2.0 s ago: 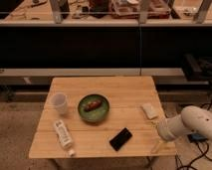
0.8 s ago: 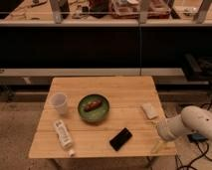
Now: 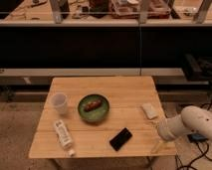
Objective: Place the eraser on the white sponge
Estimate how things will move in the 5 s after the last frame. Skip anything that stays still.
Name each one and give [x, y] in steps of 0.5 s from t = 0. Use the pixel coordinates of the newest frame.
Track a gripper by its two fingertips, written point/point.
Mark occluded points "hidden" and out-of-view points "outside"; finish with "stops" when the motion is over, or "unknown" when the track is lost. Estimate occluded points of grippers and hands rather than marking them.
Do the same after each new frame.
robot's right gripper: [151, 149]/[145, 124] [151, 149]/[145, 124] [150, 149]/[145, 123] [146, 149]/[144, 125] [141, 147]/[141, 124] [137, 145]/[138, 123] [133, 146]/[134, 124] [128, 146]/[129, 123] [125, 146]/[126, 123] [125, 146]/[125, 124] [123, 140]/[123, 129]

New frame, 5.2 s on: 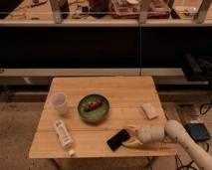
black eraser: [119, 140] [121, 140] [133, 139] [140, 140] [139, 140] [147, 132] [157, 127] [162, 122] [160, 117] [153, 112] [152, 109]
robot's right gripper: [123, 138]/[123, 132] [128, 135]/[128, 134] [138, 134]/[138, 133] [146, 134]/[146, 133] [146, 134]/[146, 133] [153, 125]/[153, 123] [164, 123]/[164, 121] [173, 120]/[174, 119] [169, 115]/[170, 114] [160, 109]/[160, 108] [159, 106]/[159, 105]

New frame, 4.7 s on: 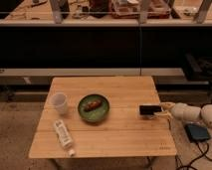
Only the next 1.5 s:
robot's right gripper: [158, 107]/[159, 106] [158, 108]/[161, 102] [156, 112]/[164, 97] [154, 114]/[163, 98]

